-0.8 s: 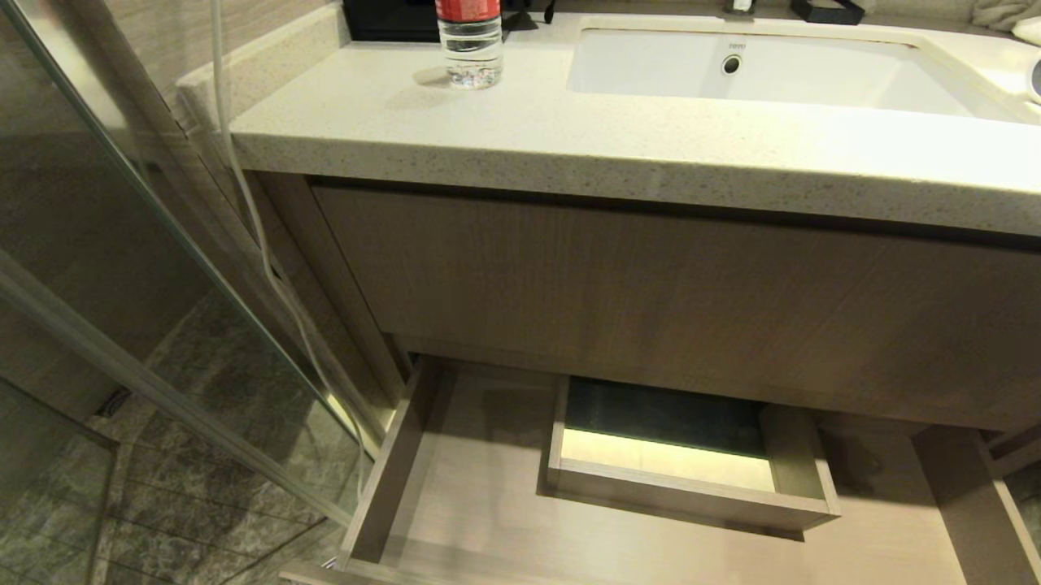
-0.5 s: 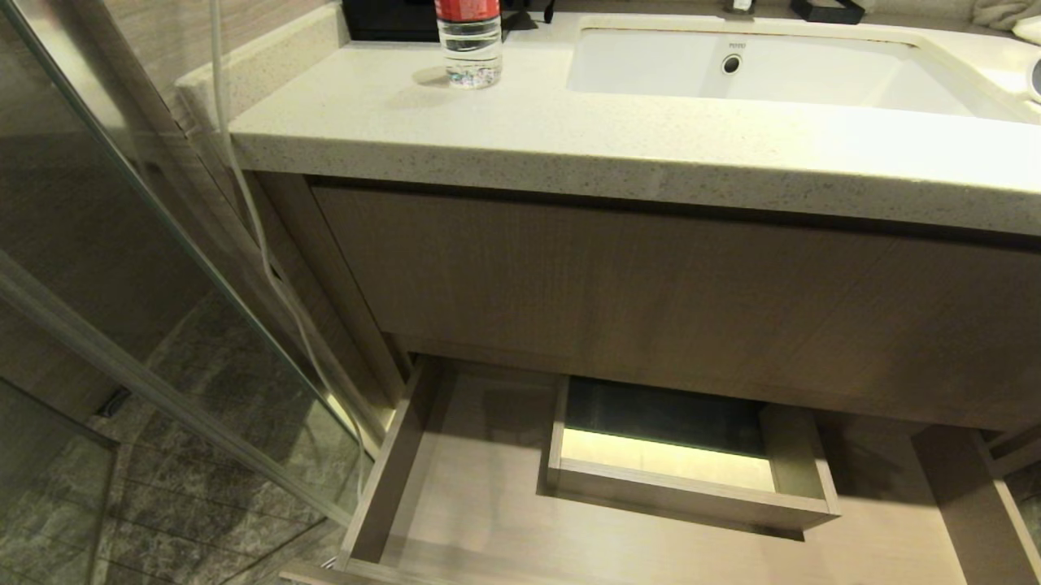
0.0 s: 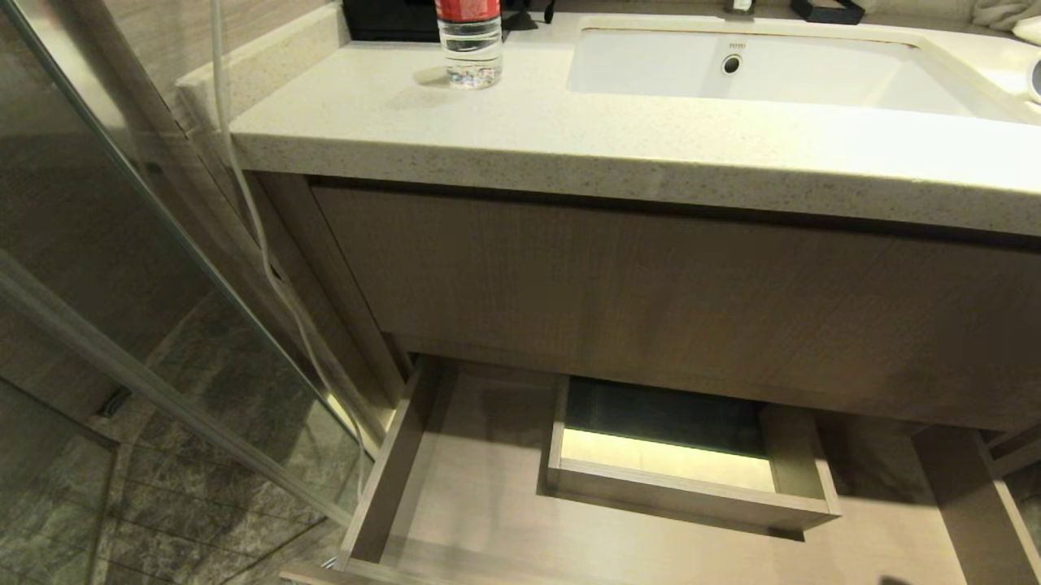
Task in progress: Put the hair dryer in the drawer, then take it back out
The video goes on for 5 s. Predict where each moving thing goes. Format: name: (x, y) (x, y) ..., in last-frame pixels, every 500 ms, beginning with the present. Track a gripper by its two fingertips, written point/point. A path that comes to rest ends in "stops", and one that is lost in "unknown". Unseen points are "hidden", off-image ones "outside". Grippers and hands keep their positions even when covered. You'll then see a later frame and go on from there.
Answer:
wooden vanity drawer: (690, 501) (690, 501) (690, 501) (690, 501) (690, 501) (689, 499) (688, 491) (686, 483) (684, 468) (680, 445) (677, 434)
robot's right gripper: outside (945, 565)/(946, 563) outside outside outside outside outside outside outside (1039, 498)/outside outside

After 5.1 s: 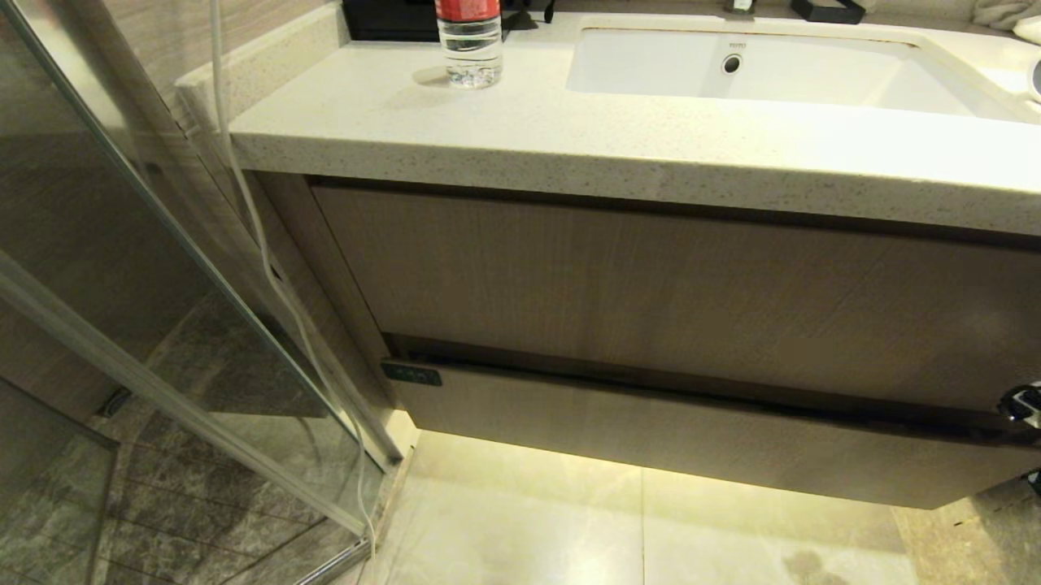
robot's right gripper: outside (992, 474)/(994, 473) (971, 466)/(973, 464) (954, 468)/(955, 467) (951, 427)/(952, 426) (968, 415)/(970, 414) (1015, 452)/(1017, 450) outside outside outside outside

